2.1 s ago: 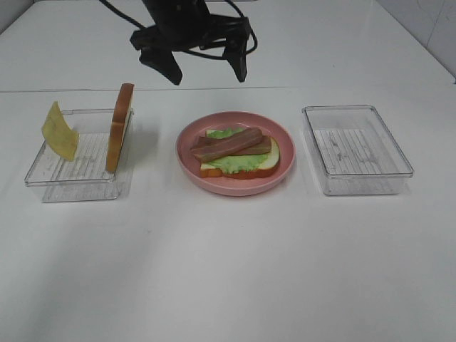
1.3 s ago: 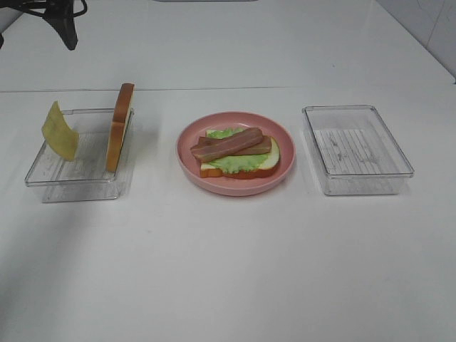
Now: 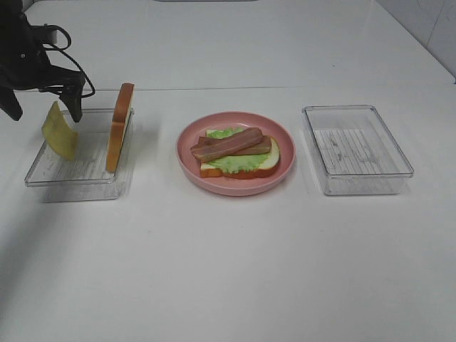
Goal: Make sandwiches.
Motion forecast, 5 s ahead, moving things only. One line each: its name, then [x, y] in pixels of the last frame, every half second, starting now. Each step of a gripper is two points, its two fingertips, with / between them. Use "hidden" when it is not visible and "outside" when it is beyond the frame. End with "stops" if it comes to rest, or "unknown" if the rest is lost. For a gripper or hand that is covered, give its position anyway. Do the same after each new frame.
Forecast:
yellow cheese slice: [60, 133] [60, 133] [60, 133] [60, 133] [59, 130] [54, 101] [75, 33] [168, 27] [241, 85] [256, 132] [250, 137]
black robot gripper: [17, 120]/[77, 122] [30, 121]/[66, 121] [37, 121]/[62, 121] [44, 121]/[57, 121] [48, 118]/[53, 118] [42, 88]/[47, 88] [29, 39]/[34, 39] outside [233, 71]/[237, 71] [248, 120]/[253, 119] [240, 125]/[244, 125]

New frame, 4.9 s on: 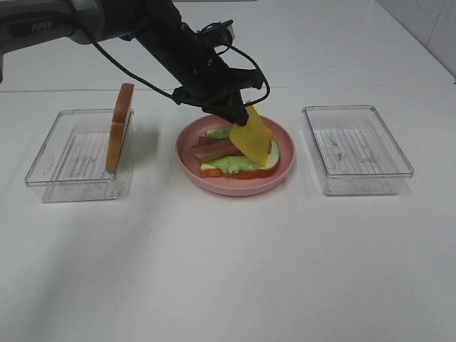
yellow cheese slice: [252, 137] [245, 139] [241, 143] stops
white bread slice: [120, 128] [120, 128] [120, 128] [120, 128] [120, 128] [120, 128] [120, 128] [115, 128] [110, 126] [113, 100] [153, 67]
black robot gripper: [241, 125]/[245, 125] [234, 125]/[239, 125] [204, 95]/[250, 96] [163, 35]/[228, 31] [85, 56]/[154, 60] [82, 83]/[149, 86] [86, 108]/[148, 116] [96, 114]/[128, 118] [99, 113]/[115, 116] [99, 84]/[115, 88] [133, 52]/[149, 53]

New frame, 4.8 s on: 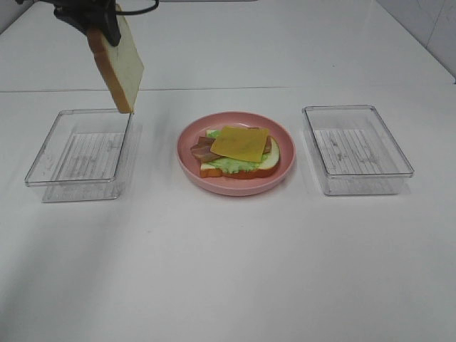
white bread slice: [117, 59] [207, 78] [233, 90] [245, 105] [249, 121] [250, 132] [246, 135] [244, 137] [242, 140] stops
black robot gripper: [98, 42]/[115, 46] [184, 66]/[199, 63] [209, 85]/[223, 79] [221, 102]/[235, 94] [225, 118]/[238, 110] [224, 130]/[243, 117] [212, 133]/[249, 109] [172, 114]/[221, 96] [112, 82]/[171, 79] [44, 61]/[106, 64] [0, 54]/[61, 56]

